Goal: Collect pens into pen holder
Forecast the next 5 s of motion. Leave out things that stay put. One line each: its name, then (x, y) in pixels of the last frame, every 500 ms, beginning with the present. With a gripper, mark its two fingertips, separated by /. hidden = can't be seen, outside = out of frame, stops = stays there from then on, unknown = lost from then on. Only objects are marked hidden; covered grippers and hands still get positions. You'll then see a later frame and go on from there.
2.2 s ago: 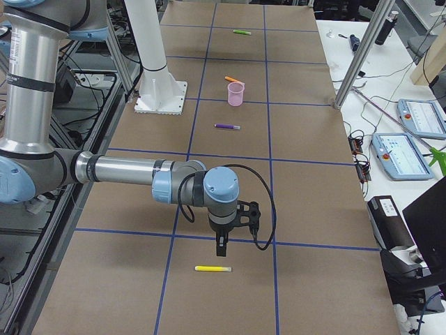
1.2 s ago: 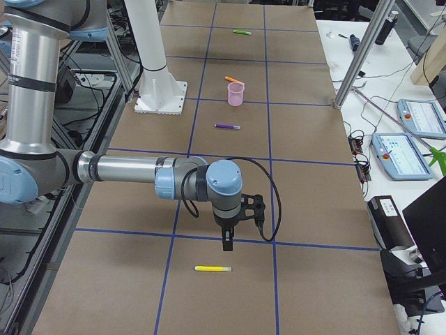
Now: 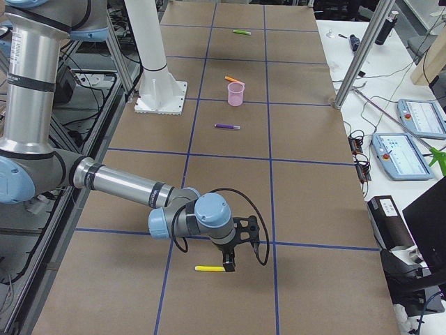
yellow pen: (213, 269) (213, 269) (213, 269) (213, 269) (213, 269) (213, 269) (214, 268) (222, 253) (242, 214) (262, 175) (271, 139)
robot's right gripper: (232, 238)/(233, 264) (225, 249)/(225, 275) (223, 257)/(223, 278) (220, 260)/(220, 277) (218, 263)/(218, 274) (217, 264)/(217, 275) (216, 265)/(216, 273) (220, 263)/(221, 268) (250, 229)/(252, 233) (273, 181)/(276, 184) (274, 130)/(276, 133)

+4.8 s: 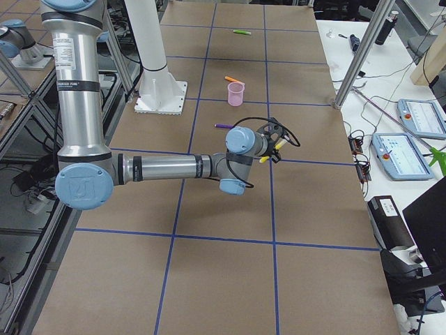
yellow pen: (275, 150) (265, 120) (255, 91) (247, 81) (239, 89) (236, 92) (236, 93) hidden hidden hidden (236, 93)
robot's left gripper: outside (263, 2)/(254, 6) (265, 9)/(257, 12) (265, 10)/(257, 13) (265, 10)/(257, 13) (265, 10)/(257, 13) (263, 11)/(256, 14) (256, 12)/(250, 17) (251, 17)/(247, 23) (248, 26)/(244, 32) (246, 31)/(244, 34)
robot's right gripper: (274, 147)/(277, 150) (269, 108)/(271, 111) (257, 80)/(259, 83) (249, 73)/(250, 75) (243, 73)/(245, 76) (241, 65)/(248, 77) (254, 70)/(260, 83) (275, 95)/(278, 111) (286, 121)/(293, 138) (283, 144)/(293, 164) (281, 149)/(291, 169)

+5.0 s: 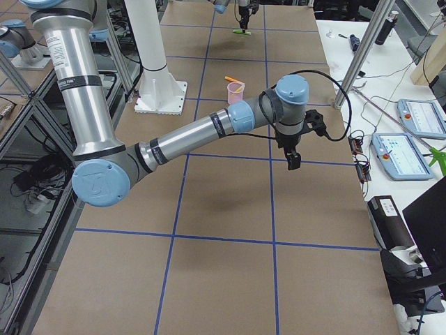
green pen: (242, 32) (242, 32) (242, 32) (246, 32) (254, 33) (254, 43) (249, 58) (243, 72) (238, 86) (236, 92) hidden
robot's left gripper: (246, 30)/(243, 34) (246, 32)/(244, 34) (245, 33)/(243, 36) (244, 35)/(244, 36) (254, 35)/(252, 36) (261, 44)/(259, 45) (255, 58)/(252, 58) (244, 75)/(241, 75) (243, 80)/(240, 80) (247, 78)/(236, 78) (246, 73)/(235, 73)

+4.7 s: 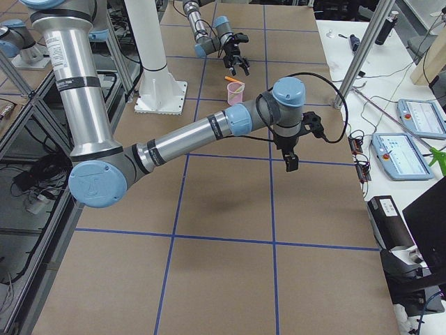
purple pen: hidden (227, 126) (227, 126) (227, 126) (227, 126) (227, 126) (227, 126) (227, 126) (227, 127) (233, 122) (240, 114)
robot's left gripper: (248, 76)/(236, 76) (243, 69)/(233, 69) (239, 56)/(231, 60) (246, 48)/(239, 54) (249, 46)/(243, 53) stops
robot's right gripper: (280, 150)/(289, 170) (274, 136)/(281, 156) (265, 120)/(268, 139) (253, 113)/(252, 129) (239, 116)/(236, 129) (233, 122)/(229, 134) (230, 121)/(228, 131) (230, 124)/(228, 132) (229, 126)/(228, 132) stops

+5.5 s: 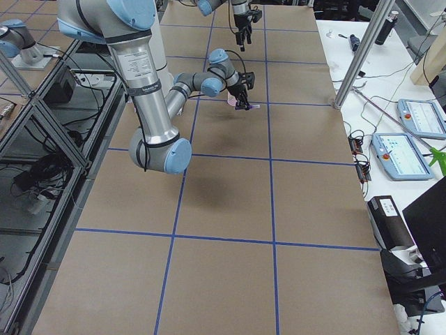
purple pen: (247, 107) (250, 92) (248, 83) (243, 77) (239, 73) (239, 73) (239, 74) (238, 77) (237, 85) (236, 92) (236, 93)
robot's left gripper: (250, 46)/(243, 53) (252, 46)/(245, 53) (258, 44)/(250, 51) (259, 44)/(251, 51) (259, 44)/(251, 51) (259, 44)/(251, 51) (258, 44)/(250, 51) (258, 44)/(250, 51) (258, 44)/(250, 52) (256, 47)/(248, 55) (252, 62)/(246, 69)
robot's right gripper: (247, 109)/(247, 111) (256, 91)/(255, 94) (248, 84)/(248, 86) (245, 78)/(245, 80) (239, 74)/(240, 76) (238, 73)/(239, 75) (240, 74)/(241, 76) (240, 74)/(243, 77) (238, 68)/(246, 78) (254, 73)/(261, 85) (270, 94)/(274, 108)

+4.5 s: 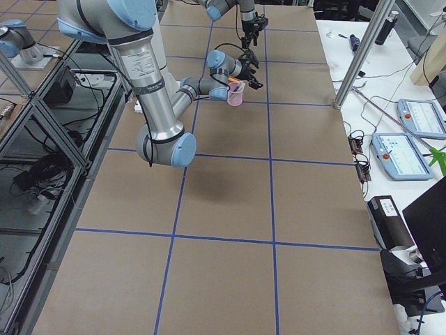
robot's left gripper: (255, 48)/(248, 55) (251, 63)/(246, 70) (244, 71)/(239, 79) (239, 77)/(234, 83) (238, 80)/(234, 84) stops
robot's right gripper: (256, 74)/(262, 87) (271, 96)/(275, 110) (279, 115)/(282, 131) (280, 125)/(284, 142) (280, 131)/(284, 148) stops

